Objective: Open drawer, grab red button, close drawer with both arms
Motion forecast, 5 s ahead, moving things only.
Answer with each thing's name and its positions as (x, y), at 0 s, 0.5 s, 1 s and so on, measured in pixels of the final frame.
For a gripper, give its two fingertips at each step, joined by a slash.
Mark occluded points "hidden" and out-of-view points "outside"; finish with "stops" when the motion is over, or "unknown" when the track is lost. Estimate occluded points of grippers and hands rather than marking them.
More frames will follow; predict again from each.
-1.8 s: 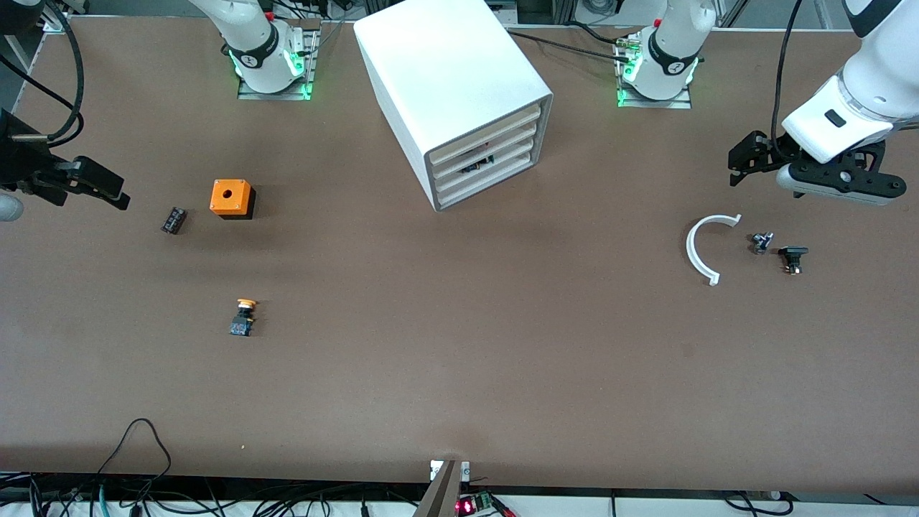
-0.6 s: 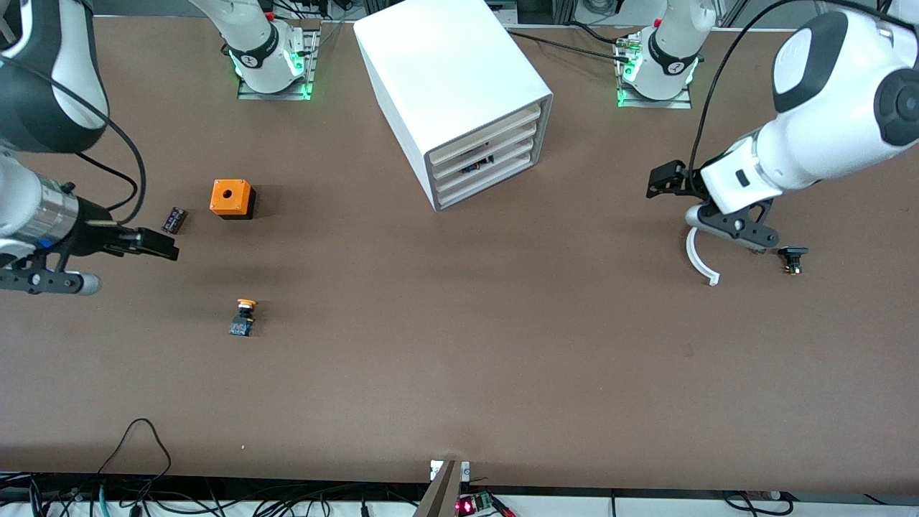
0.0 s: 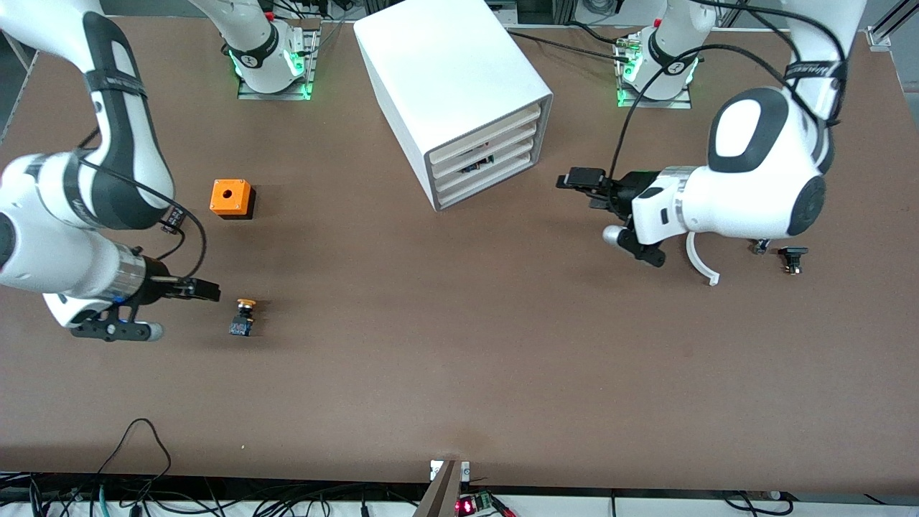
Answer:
white drawer: (462, 106) (462, 106) (462, 106) (462, 106) (462, 106) (462, 106) (469, 118) (482, 143) (493, 166) stops
red push button: hidden hidden hidden hidden hidden hidden (484, 165) (494, 184) (505, 206) stops
robot's left gripper: (561, 183)/(591, 202) (551, 184)/(569, 207) (532, 163)/(538, 179) (518, 151)/(520, 166) (509, 137)/(511, 151) (508, 140)/(508, 143) (508, 144)/(509, 147) (540, 188)/(541, 191) (545, 203)/(547, 209) (570, 202)/(583, 220) (617, 213)/(651, 226)
robot's right gripper: (170, 293)/(214, 296) (214, 300)/(256, 300) (251, 297)/(292, 295) (282, 292)/(322, 290) (301, 286)/(342, 285) (328, 276)/(369, 277) (346, 265)/(385, 278) (365, 256)/(397, 282) (401, 241)/(429, 273) (445, 213)/(472, 245) (473, 201)/(496, 233)

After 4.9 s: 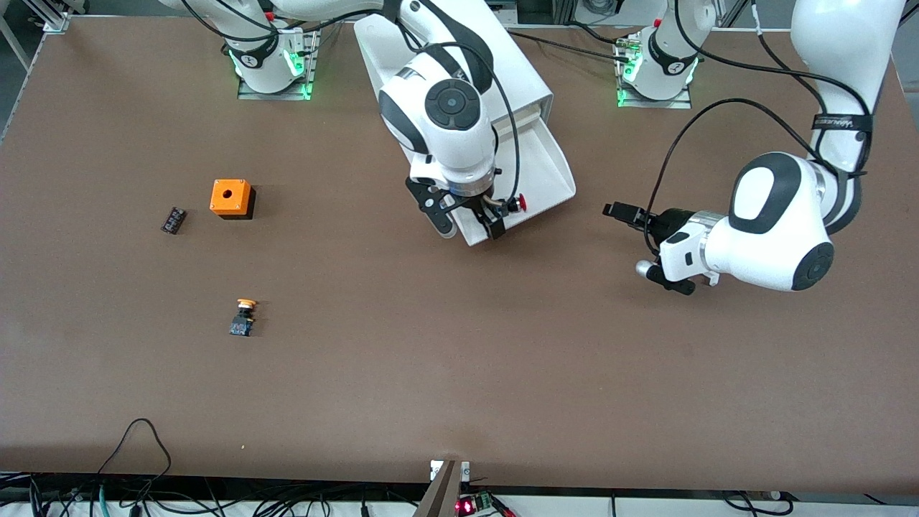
white drawer: (494, 167) (494, 167) (494, 167) (494, 167) (494, 167) (494, 167) (490, 159) (478, 137) (465, 112) stops
red push button: (505, 207) (505, 207) (506, 206) (508, 205) (495, 218) (448, 253) (389, 280) (327, 298) (291, 306) (275, 316) (277, 317)
robot's left gripper: (604, 209)/(634, 224) (662, 232)/(706, 242) (676, 264)/(720, 272) (664, 275)/(708, 276) (629, 286)/(670, 278) (564, 263)/(601, 249) (519, 238)/(556, 224) (491, 205)/(528, 194) (478, 184)/(515, 177) (469, 172)/(506, 166) (474, 173)/(512, 167)
robot's right gripper: (465, 201)/(490, 233) (487, 201)/(508, 233) (493, 205)/(504, 222) (499, 204)/(506, 216) (490, 219)/(501, 228) (434, 263)/(448, 270) (375, 290)/(390, 295) (316, 310)/(331, 312) (283, 316)/(298, 316) (267, 326)/(281, 326) (270, 327)/(284, 327)

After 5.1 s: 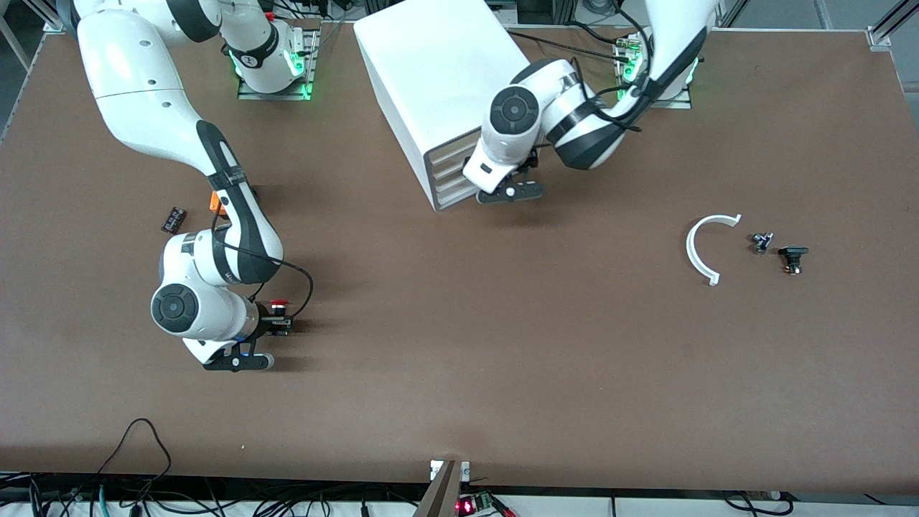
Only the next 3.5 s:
robot's left gripper: (478, 174)/(517, 169) (548, 211)/(594, 209) (639, 232)/(692, 240) (736, 218)/(795, 227) (749, 194)/(810, 200) stops
robot's right gripper: (270, 327)/(284, 327) (265, 329)/(283, 329) (233, 333)/(273, 334) (195, 318)/(238, 321) (166, 285)/(214, 288) (134, 246)/(184, 250) (91, 215)/(148, 219) (81, 211)/(140, 215)

